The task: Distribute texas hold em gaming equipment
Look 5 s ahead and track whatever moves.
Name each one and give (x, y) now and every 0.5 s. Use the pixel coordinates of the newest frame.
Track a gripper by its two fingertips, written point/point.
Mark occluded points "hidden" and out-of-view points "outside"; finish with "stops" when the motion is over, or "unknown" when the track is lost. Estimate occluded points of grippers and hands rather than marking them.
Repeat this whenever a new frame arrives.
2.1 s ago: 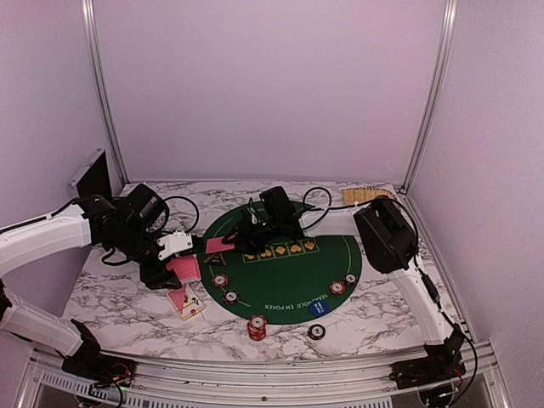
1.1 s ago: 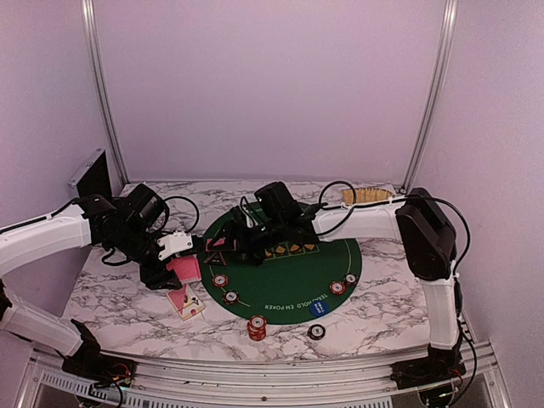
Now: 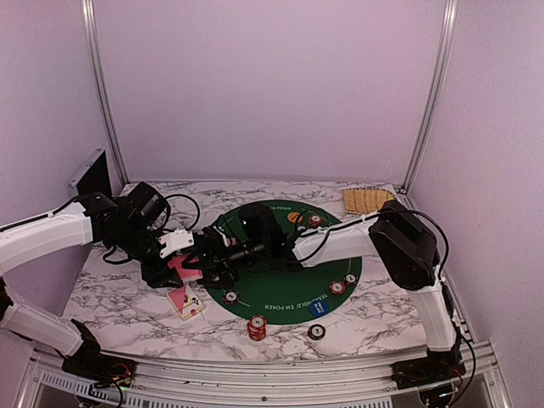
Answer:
red-backed playing card: (186, 267) (188, 266) (187, 265) (192, 264) (204, 262) (220, 257) (256, 228) (277, 211) (277, 219) stops
robot's right gripper: (183, 266)/(198, 282) (172, 263)/(185, 279) (174, 267)/(186, 281) (185, 264)/(193, 273) (200, 260)/(206, 265) (215, 255)/(217, 257) (259, 222)/(260, 223) (278, 210)/(278, 210) (276, 212)/(282, 216) (284, 204)/(298, 212) (272, 207)/(288, 213)

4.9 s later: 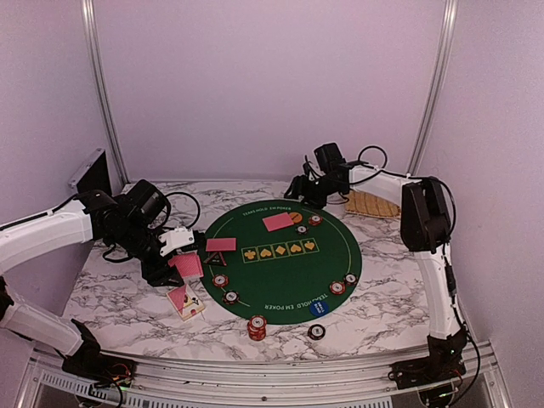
red-backed playing card: (186, 265) (186, 265) (186, 265) (186, 265) (186, 265) (186, 265) (186, 265) (186, 265) (187, 265) (190, 264) (198, 264)
robot's right gripper: (284, 198)/(299, 205) (250, 230)/(267, 234) (258, 222)/(274, 227) (264, 215)/(281, 220) (242, 223)/(259, 232) (214, 259)/(228, 273) (200, 258)/(213, 274) (185, 260)/(198, 276) (170, 261)/(183, 277) (177, 265)/(189, 279) (193, 261)/(202, 271)

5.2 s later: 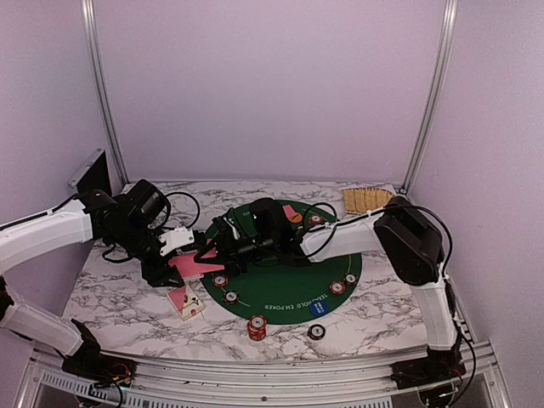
red-backed playing card: (202, 263) (209, 263) (232, 264) (271, 278) (281, 286) (287, 289) (294, 298) stops
robot's right gripper: (197, 259)/(205, 268) (206, 260)/(209, 263) (229, 257)/(231, 259) (277, 268)/(279, 270) (291, 280)/(292, 280) (298, 282)/(298, 282) (305, 291)/(305, 291) (306, 292)/(309, 293) (304, 279)/(322, 282) (246, 256)/(267, 264) (200, 263)/(218, 277)

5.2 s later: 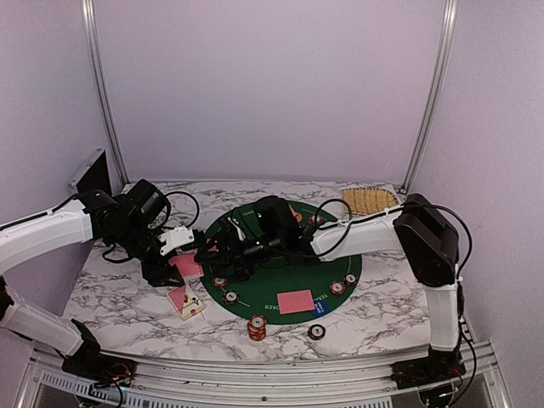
red-backed playing card: (186, 265) (186, 265) (186, 264) (188, 263) (192, 262) (201, 261) (210, 261) (224, 258) (218, 244) stops
robot's right gripper: (195, 260)/(212, 276) (181, 265)/(198, 281) (172, 269)/(187, 284) (177, 268)/(191, 282) (189, 264)/(198, 274) (199, 262)/(203, 267) (208, 259)/(211, 263) (227, 254)/(229, 256) (221, 234)/(222, 235) (216, 241)/(218, 242) (215, 239)/(221, 244)

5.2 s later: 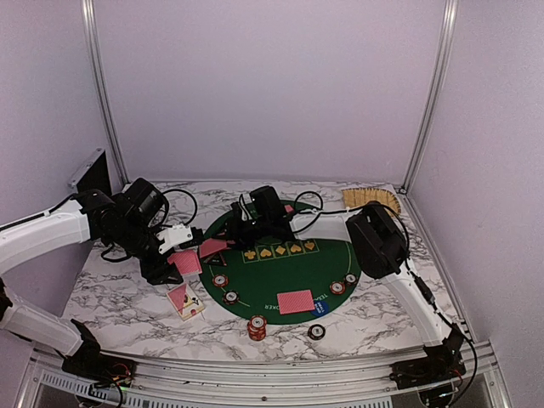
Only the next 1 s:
robot's right gripper: (215, 236)/(222, 243) (221, 234)/(234, 242) (224, 229)/(246, 239)

